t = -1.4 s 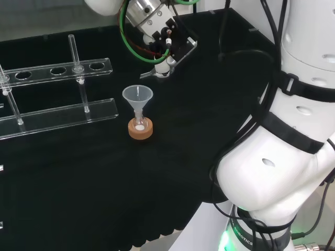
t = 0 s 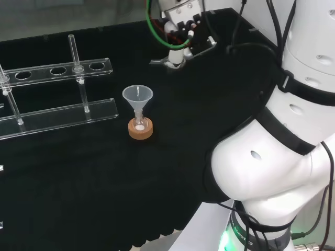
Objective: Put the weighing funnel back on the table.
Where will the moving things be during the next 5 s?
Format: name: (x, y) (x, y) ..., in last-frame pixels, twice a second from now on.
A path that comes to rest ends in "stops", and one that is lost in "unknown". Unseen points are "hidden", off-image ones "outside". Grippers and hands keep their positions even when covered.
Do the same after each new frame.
glass weighing funnel: (169, 63) (182, 60) (176, 68) (174, 76) (172, 80) (170, 83) (166, 86) (164, 90) (162, 93) stops
robot's hand: (179, 64) (197, 60) (184, 70) (184, 78) (182, 82) (179, 85) (175, 87) (173, 92) (171, 93) stops

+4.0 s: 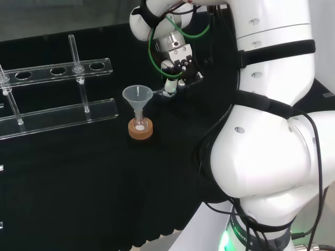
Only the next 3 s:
robot's hand: (171, 93) (171, 94) (171, 95) (173, 97) (172, 93) (171, 88) (173, 77)

